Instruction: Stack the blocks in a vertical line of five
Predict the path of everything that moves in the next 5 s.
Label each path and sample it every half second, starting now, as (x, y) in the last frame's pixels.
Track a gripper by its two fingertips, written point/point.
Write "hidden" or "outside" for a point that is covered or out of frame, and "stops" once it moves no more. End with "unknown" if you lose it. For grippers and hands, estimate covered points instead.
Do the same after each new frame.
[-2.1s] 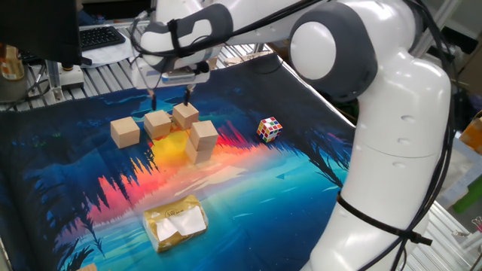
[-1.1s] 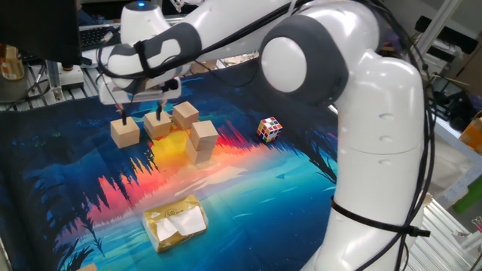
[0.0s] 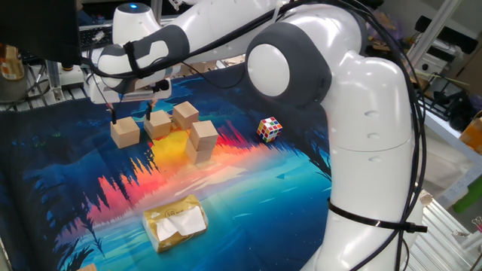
gripper: (146, 119)/(116, 122) (146, 119)/(117, 122) (146, 118)/(117, 124) (142, 119)/(113, 125) (140, 120)/(111, 126) (138, 121)/(110, 128) (139, 124)/(110, 132) (139, 127)/(111, 135) stops

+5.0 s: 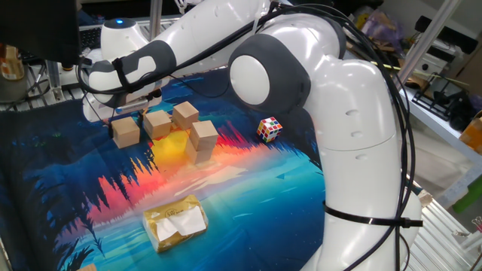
wooden block: (125, 132) (127, 130) (129, 128) (131, 126) (138, 117) (144, 114) stops
gripper: (139, 128)/(112, 136) (139, 128)/(112, 136) (135, 129)/(116, 135) (141, 123)/(122, 128) (149, 114)/(130, 120) (157, 111)/(138, 116) stops

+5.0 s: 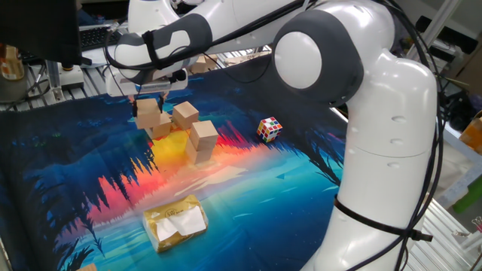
wooden block: (148, 113) (150, 113) (164, 112) (170, 112) (183, 108) (191, 110) (194, 110) (197, 110) stops
gripper: (157, 112)/(137, 115) (158, 111)/(138, 114) (170, 112)/(150, 116) (178, 110)/(158, 114) (192, 106)/(172, 110) (199, 109)/(180, 112) (204, 108)/(185, 112) (208, 108)/(189, 112) stops

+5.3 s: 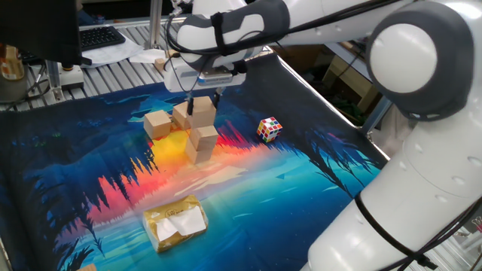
wooden block: (201, 112) (204, 115) (206, 117) stops
gripper: (212, 110)/(192, 113) (217, 113)/(198, 117) (218, 116)/(199, 120) stops

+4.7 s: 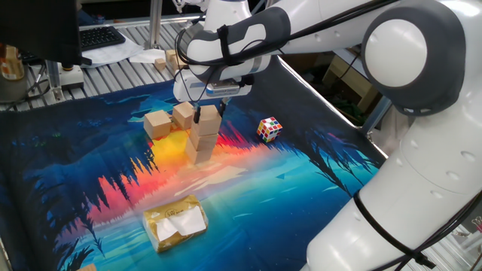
gripper: (217, 119)/(198, 122) (217, 119)/(198, 122) (223, 116)/(196, 120) (222, 107)/(194, 111) (215, 100)/(187, 103) (205, 97)/(176, 98) (201, 96)/(172, 97) (201, 95)/(173, 97) (201, 95)/(173, 98) (200, 96)/(172, 98) (183, 101)/(155, 103)

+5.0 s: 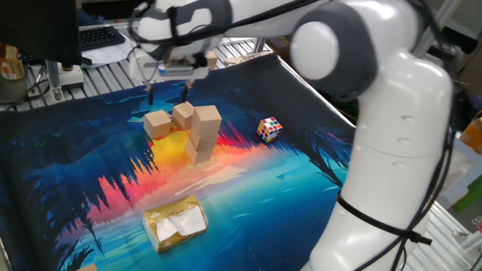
gripper: (182, 101)/(154, 104) (170, 105)/(142, 108) (170, 106)/(142, 109) (171, 110)/(144, 115) (172, 113)/(146, 118) (172, 116)/(146, 121) stops

